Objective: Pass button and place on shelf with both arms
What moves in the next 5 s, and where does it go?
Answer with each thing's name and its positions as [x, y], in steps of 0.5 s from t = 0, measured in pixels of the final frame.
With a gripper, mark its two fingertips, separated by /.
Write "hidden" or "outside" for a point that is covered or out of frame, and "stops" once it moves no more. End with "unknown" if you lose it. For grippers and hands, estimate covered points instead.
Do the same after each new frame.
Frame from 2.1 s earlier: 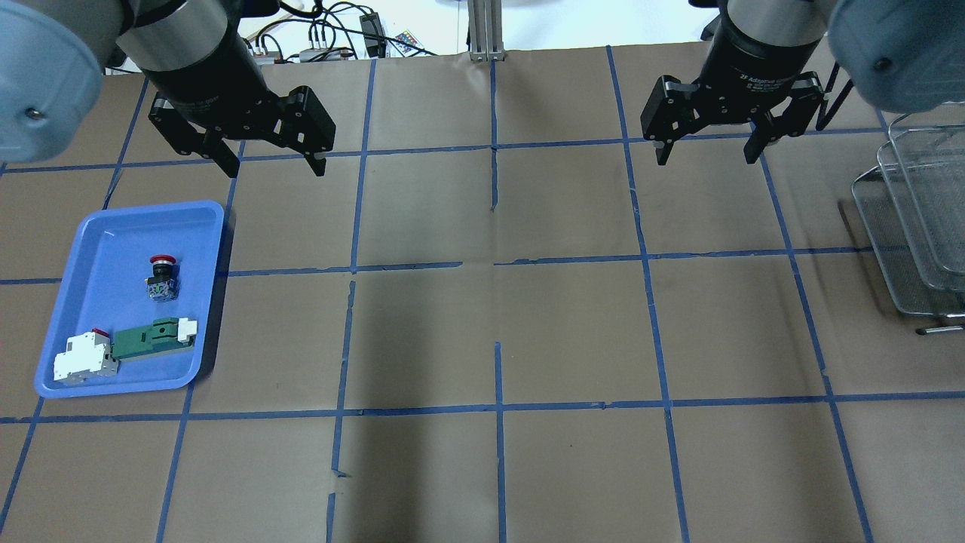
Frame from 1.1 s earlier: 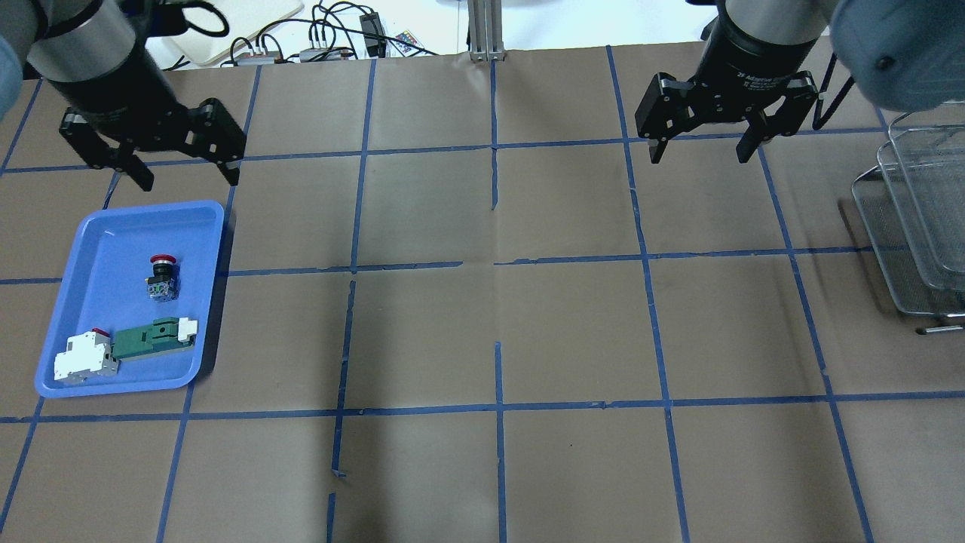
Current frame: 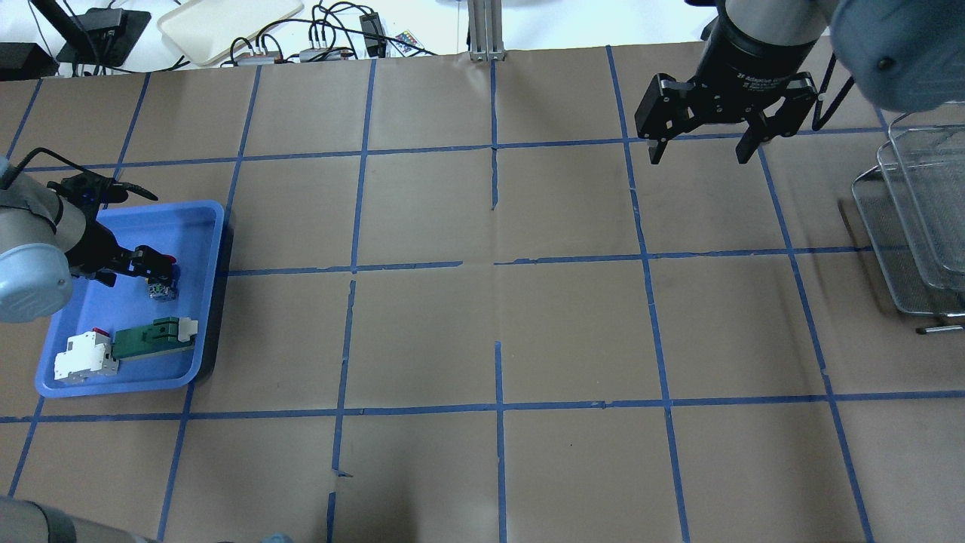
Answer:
red-capped push button: [161, 278] [161, 278] [168, 245] [176, 209] [249, 166] [354, 121] [471, 128] [556, 135] [625, 137] [649, 133] [651, 133]
robot's left gripper: [117, 282]/[169, 281] [132, 293]/[179, 292] [148, 294]/[170, 294] [149, 246]/[168, 252] [210, 158]/[224, 174] [334, 122]/[339, 145] [459, 123]/[454, 149] [546, 138]/[538, 165] [603, 130]/[594, 161] [626, 124]/[618, 156] [627, 123]/[618, 157]
robot's right gripper: [658, 159]/[738, 158] [656, 159]/[737, 159] [655, 159]/[735, 159] [657, 156]/[737, 155] [663, 141]/[743, 138] [678, 175]/[738, 142] [697, 187]/[724, 134] [691, 174]/[695, 115] [665, 179]/[662, 117] [680, 198]/[672, 129] [696, 183]/[688, 109]

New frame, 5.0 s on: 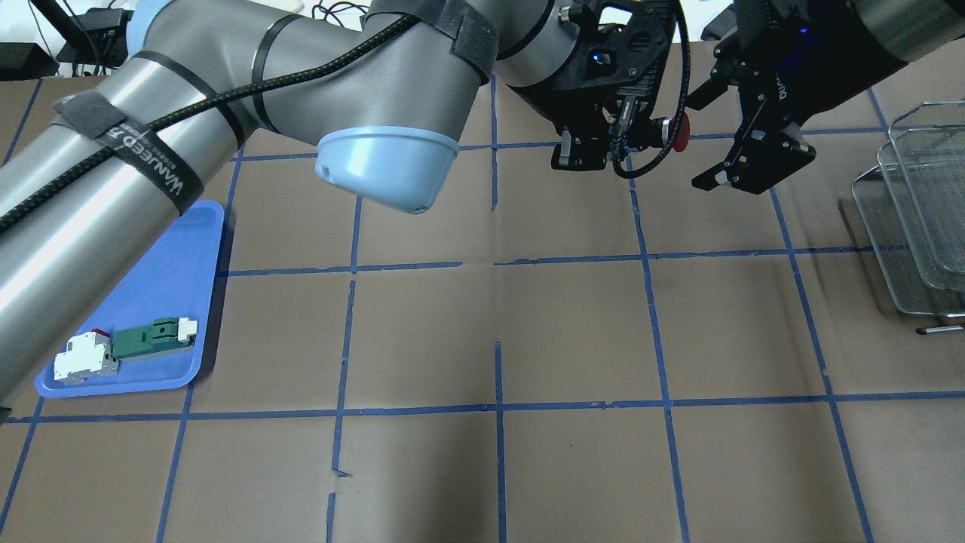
red-capped push button: [651, 133] [650, 129] [649, 125] [649, 122] [649, 119] [650, 116] [650, 115] [674, 110] [761, 107] [890, 106] hidden
robot's left gripper: [627, 123]/[618, 157] [624, 121]/[615, 155] [624, 116]/[615, 151] [623, 114]/[614, 149] [623, 112]/[614, 147] [624, 110]/[615, 146] [625, 101]/[613, 156] [590, 77]/[581, 159] [447, 66]/[465, 132] [330, 96]/[380, 138] [272, 146]/[343, 158]
robot's right gripper: [697, 184]/[689, 111] [674, 172]/[671, 90] [667, 173]/[667, 90] [664, 168]/[665, 83] [663, 153]/[666, 80] [661, 137]/[663, 96] [662, 137]/[663, 98] [667, 137]/[668, 99] [778, 119]/[782, 85] [942, 114]/[943, 83] outside

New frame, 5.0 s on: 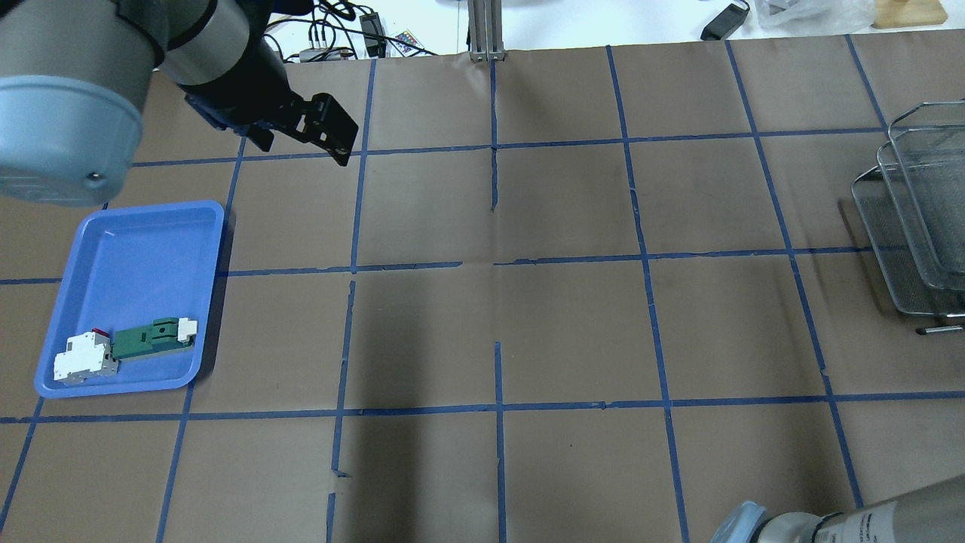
robot's left gripper: [276, 143]/[347, 156] [212, 184]/[291, 182] [212, 189]/[292, 184] [212, 184]/[290, 184] [211, 183]/[289, 184] stops
robot's right gripper: outside outside outside outside outside outside outside [811, 130]/[833, 86] [687, 142]/[736, 109] [661, 136]/[723, 113] [667, 132]/[748, 121]

